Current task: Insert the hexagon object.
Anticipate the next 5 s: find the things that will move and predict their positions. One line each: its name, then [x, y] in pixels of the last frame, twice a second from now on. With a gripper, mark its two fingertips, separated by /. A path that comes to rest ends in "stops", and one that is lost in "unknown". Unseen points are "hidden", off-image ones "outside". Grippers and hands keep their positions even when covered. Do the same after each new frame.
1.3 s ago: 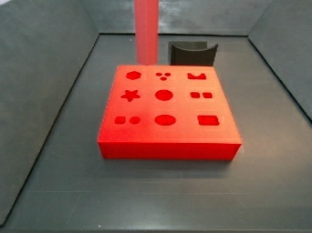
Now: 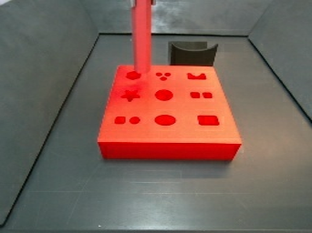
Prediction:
red hexagonal peg: [142, 30] [139, 29] [134, 28] [134, 32] [136, 37] [130, 29] [132, 33] [131, 37] [130, 41] [132, 51] [135, 60]
gripper: [151, 3]/[131, 5] [148, 5]/[129, 7] [140, 3]/[122, 5] [142, 5]/[121, 5] [144, 16]/[124, 17] [137, 3]/[115, 3] [139, 10]/[118, 10] [141, 16]/[120, 16] [138, 20]/[118, 20] [144, 28]/[124, 28] [143, 41]/[124, 42]

